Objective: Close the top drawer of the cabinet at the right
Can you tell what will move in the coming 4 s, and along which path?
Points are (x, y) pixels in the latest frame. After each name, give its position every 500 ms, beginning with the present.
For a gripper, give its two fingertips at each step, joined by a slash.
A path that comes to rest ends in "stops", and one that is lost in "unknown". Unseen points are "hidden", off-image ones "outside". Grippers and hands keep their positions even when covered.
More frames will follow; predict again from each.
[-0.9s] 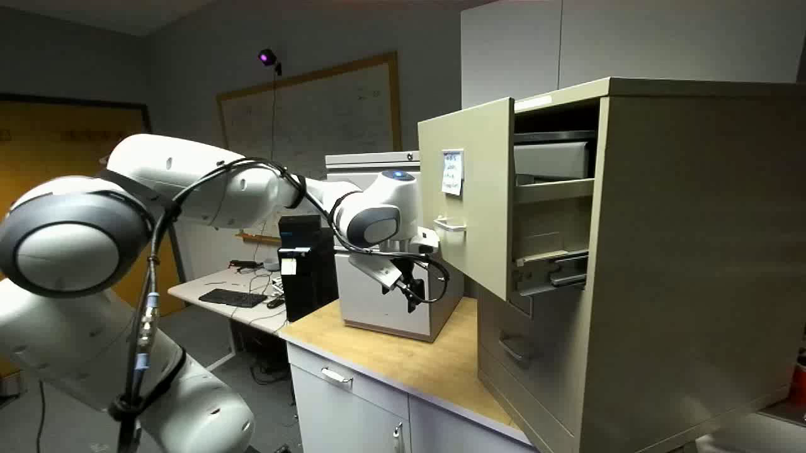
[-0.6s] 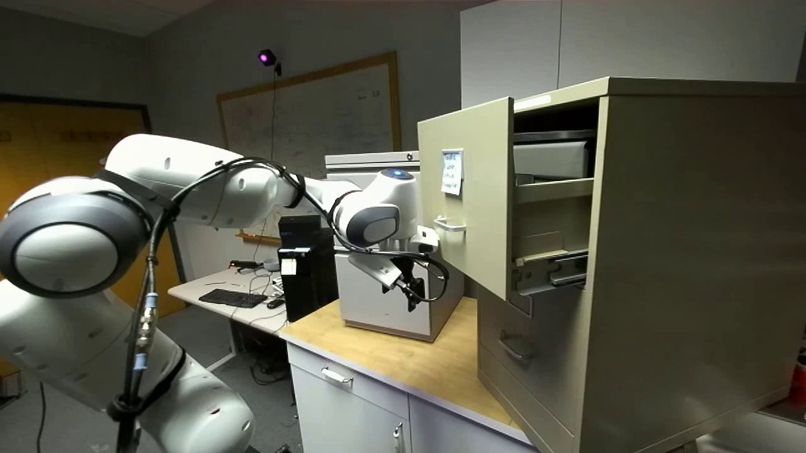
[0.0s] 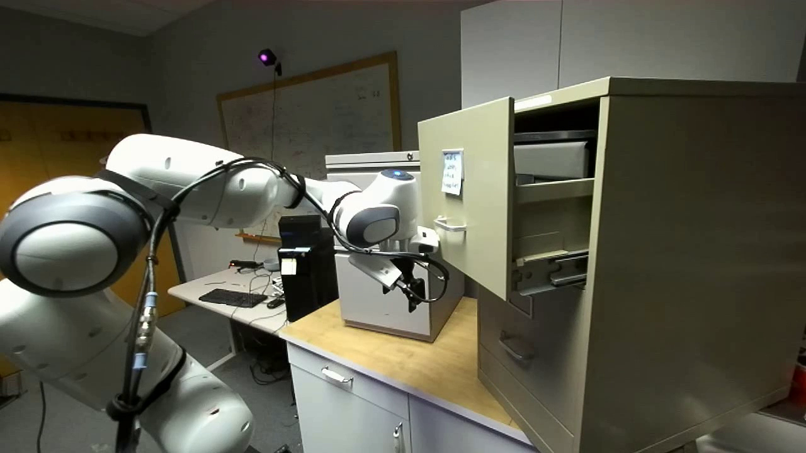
beige file drawer with paper label: (504, 196) (504, 196) (504, 196) (504, 196) (505, 196) (508, 196) (517, 194) (525, 192) (531, 190)
gripper: (410, 311)/(386, 295) (410, 305)/(393, 294) (398, 284)/(395, 283) (411, 252)/(410, 252) (423, 238)/(423, 238) (426, 237)/(426, 237) (443, 234)/(443, 234) (463, 231)/(462, 231) (475, 227)/(474, 227)

